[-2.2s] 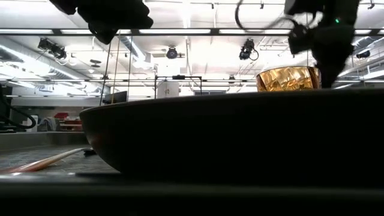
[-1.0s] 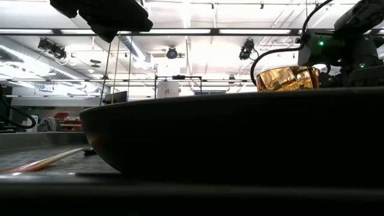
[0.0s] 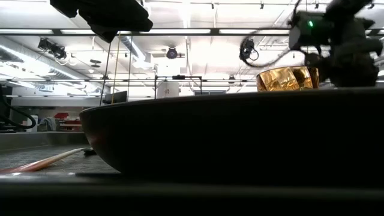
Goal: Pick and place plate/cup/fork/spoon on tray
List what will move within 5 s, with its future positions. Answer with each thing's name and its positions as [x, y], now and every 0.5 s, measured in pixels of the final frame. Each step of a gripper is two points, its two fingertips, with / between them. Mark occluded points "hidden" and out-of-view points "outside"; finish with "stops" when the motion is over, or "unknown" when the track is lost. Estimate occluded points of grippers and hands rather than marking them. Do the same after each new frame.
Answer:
spoon with wooden handle: hidden hidden hidden [233, 27] [194, 21] [178, 27] [168, 31] [115, 43] [67, 53] [45, 107] [43, 127]
fork with reddish handle: [53, 160] [53, 160] [53, 160] [53, 160] [53, 160] [53, 160] [53, 160] [53, 160] [53, 160] [40, 159] [31, 159]
dark deep plate: [255, 137] [255, 137] [255, 137] [255, 137] [255, 137] [255, 137] [255, 137] [255, 137] [255, 137] [243, 136] [234, 136]
shiny gold cup: [289, 101] [289, 101] [289, 101] [289, 101] [289, 101] [289, 101] [289, 101] [289, 101] [289, 101] [284, 100] [281, 100]
dark grey tray: [192, 170] [192, 170] [192, 170] [192, 170] [192, 170] [192, 170] [192, 170] [192, 170] [192, 170] [184, 172] [178, 173]
left gripper: [147, 14]/[152, 25] [165, 14]/[166, 30] [184, 13]/[181, 36] [199, 13]/[193, 40] [199, 17]/[194, 36] [197, 37]/[194, 42] [188, 43]/[184, 49] [139, 59]/[134, 65] [52, 70]/[47, 81] [17, 144]/[10, 127] [6, 151]/[2, 135]
right gripper: [344, 124]/[340, 121] [300, 82]/[298, 83] [255, 41]/[256, 46] [215, 7]/[220, 14] [198, 2]/[202, 7] [193, 0]/[197, 0] [204, 1]/[207, 5] [245, 5]/[242, 16] [239, 1]/[237, 10] [235, 0]/[233, 3] [235, 0]/[233, 3]

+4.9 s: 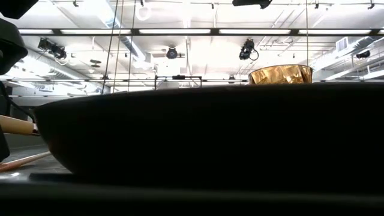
spoon with wooden handle: [43, 129] [42, 118] [32, 117] [11, 122] [8, 114] [6, 114] [9, 135] [11, 149] [12, 149] [29, 148] [36, 147]
fork with reddish handle: [31, 159] [31, 159] [31, 159] [31, 159] [31, 159] [31, 159] [31, 159] [31, 159] [31, 159] [57, 157] [64, 156]
dark deep plate: [234, 136] [234, 136] [234, 136] [234, 136] [234, 136] [234, 136] [234, 136] [234, 136] [234, 136] [252, 136] [256, 136]
shiny gold cup: [281, 100] [281, 100] [281, 100] [281, 100] [281, 100] [281, 100] [281, 100] [281, 100] [281, 100] [288, 101] [290, 101]
dark grey tray: [178, 173] [178, 173] [178, 173] [178, 173] [178, 173] [178, 173] [178, 173] [178, 173] [178, 173] [190, 168] [193, 167]
left gripper: [7, 155]/[2, 138] [4, 135]/[0, 123] [0, 131]/[0, 119] outside outside outside outside [0, 150]/[0, 144] [0, 150]/[0, 144] [0, 152]/[0, 144] [1, 145]/[7, 140]

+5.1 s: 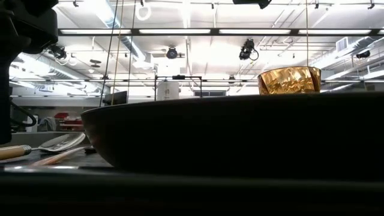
fork with reddish handle: [64, 156] [64, 156] [64, 156] [64, 156] [60, 156] [56, 155] stops
left gripper: [1, 143]/[9, 139] [42, 118]/[59, 108] [96, 124]/[106, 120] [105, 141]/[112, 138] [107, 125]/[113, 122] [109, 108]/[114, 106] [117, 81]/[122, 79] [145, 79]/[150, 77] [164, 46]/[167, 44] [165, 63]/[168, 59] [145, 55]/[147, 52]
right gripper: [235, 0]/[233, 2] [235, 0]/[233, 2] [235, 0]/[233, 2] [235, 0]/[233, 2] [239, 1]/[236, 7] [243, 3]/[239, 12] [262, 13]/[256, 24] [287, 8]/[278, 22] [299, 14]/[289, 29] [297, 27]/[288, 39] [292, 34]/[287, 44]

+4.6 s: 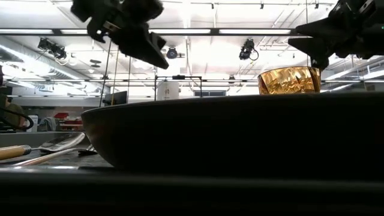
left gripper: [164, 69]/[168, 65] [140, 52]/[142, 49] [116, 34]/[116, 32] [109, 29]/[108, 26] [101, 24]/[99, 20] [94, 19]/[91, 14] stops
right gripper: [296, 29]/[288, 41] [292, 35]/[287, 44] [287, 41]/[286, 47] stops

